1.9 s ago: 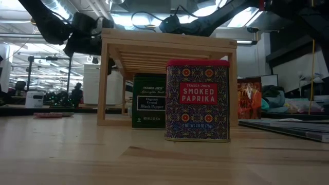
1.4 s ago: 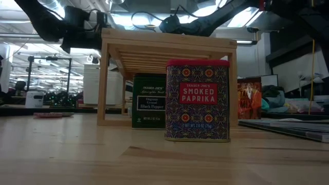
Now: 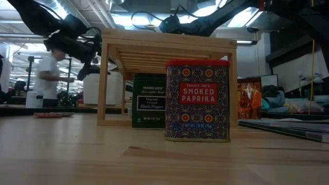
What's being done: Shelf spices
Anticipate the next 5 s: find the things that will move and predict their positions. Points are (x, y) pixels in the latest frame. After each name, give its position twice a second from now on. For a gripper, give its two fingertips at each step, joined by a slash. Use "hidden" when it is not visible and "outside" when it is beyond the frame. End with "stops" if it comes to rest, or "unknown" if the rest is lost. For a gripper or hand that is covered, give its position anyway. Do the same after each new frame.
orange taco seasoning pouch: hidden hidden hidden hidden hidden (96, 49) (75, 50) (60, 46) (59, 38) (50, 3) hidden
robot's left gripper: (110, 73)/(115, 64) (117, 74)/(121, 64) (118, 72)/(122, 64) (120, 68)/(120, 68) (121, 58)/(121, 58) (105, 41)/(105, 41) (67, 36)/(67, 36) (53, 35)/(53, 35) (52, 26)/(52, 26) outside outside

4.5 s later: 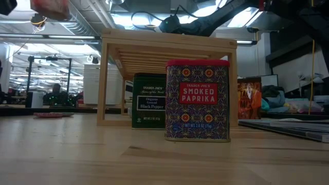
orange taco seasoning pouch: (50, 3) hidden (51, 1) hidden hidden hidden (44, 15) (33, 15) (38, 18) (64, 22) (66, 25)
robot's left gripper: outside outside outside outside outside outside (41, 3)/(41, 3) (36, 3)/(36, 3) (43, 8)/(43, 8) (65, 8)/(65, 8) outside
robot's right gripper: (138, 71)/(139, 71) (138, 71)/(139, 71) (138, 70)/(139, 71) (138, 70)/(139, 70) (137, 69)/(139, 70) (137, 69)/(138, 70) (137, 69)/(138, 70) (137, 69)/(138, 69) (137, 68)/(138, 69) (134, 67)/(135, 67) (125, 58)/(126, 59)

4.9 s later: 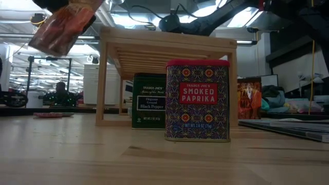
orange taco seasoning pouch: (67, 24) (60, 28) (69, 53) (94, 69) (96, 86) (97, 92) (105, 88) (112, 76) (106, 81) stops
green black pepper tin: (152, 101) (153, 101) (153, 101) (153, 101) (157, 101) (159, 101) stops
robot's left gripper: (66, 6)/(66, 6) outside (62, 10)/(62, 10) (98, 37)/(98, 37) (93, 72)/(93, 72) (97, 73)/(97, 72) (101, 70)/(101, 70) (104, 58)/(104, 58) (98, 59)/(97, 59) (94, 66)/(94, 66) (90, 69)/(87, 68)
robot's right gripper: (127, 59)/(127, 60) (122, 52)/(123, 53) (124, 37)/(125, 38) (126, 27)/(126, 28) stops

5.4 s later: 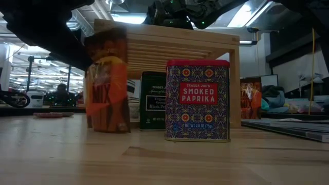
wooden slatted shelf: (164, 73) (164, 73) (164, 73) (164, 73) (164, 73) (164, 73) (164, 73) (163, 74) (156, 75) (143, 78) (137, 79)
robot's left gripper: (98, 71)/(91, 65) (97, 73)/(90, 66) (90, 81)/(81, 76) (59, 102)/(44, 99) (56, 91)/(50, 92) (76, 48)/(70, 44) stops
robot's right gripper: (127, 29)/(127, 30) (127, 29)/(127, 30) (128, 25)/(128, 27) (138, 3)/(138, 5) outside (167, 7)/(167, 9) (179, 27)/(179, 28) (178, 37)/(178, 38) (170, 43)/(171, 44) (156, 50)/(157, 50) (148, 53)/(149, 54)

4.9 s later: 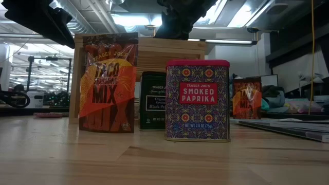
wooden slatted shelf: (138, 79) (134, 79) (130, 79) (129, 79) (129, 79) (120, 79) (118, 79) stops
robot's left gripper: (76, 46)/(68, 43) (73, 45)/(63, 42) (71, 23)/(60, 16) (76, 5)/outside (80, 33)/(70, 29) (79, 53)/(73, 52) (85, 51)/(81, 51) (82, 47)/(77, 46) (73, 8)/(61, 1) outside outside
robot's right gripper: (150, 50)/(151, 51) (134, 55)/(135, 55) (129, 48)/(130, 49) (128, 44)/(129, 45) (128, 43)/(128, 44) (126, 42)/(127, 42) (124, 37)/(124, 38) (124, 24)/(125, 25) (140, 4)/(140, 6) (193, 2)/(192, 3) (240, 18)/(240, 18)

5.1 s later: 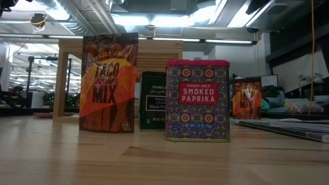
orange taco seasoning pouch: (247, 98) (247, 98) (247, 98) (247, 98) (247, 98) (247, 98) (247, 98) (247, 98) (245, 97) (241, 95) (236, 92)
robot's right gripper: (245, 14)/(245, 14) (260, 45)/(261, 45) (264, 61)/(264, 61) (258, 59)/(259, 59) (256, 56)/(258, 57) (258, 61)/(261, 63) (255, 73)/(267, 78) (252, 80)/(265, 87) (243, 87)/(255, 92) (241, 92)/(247, 94) (239, 87)/(240, 87)

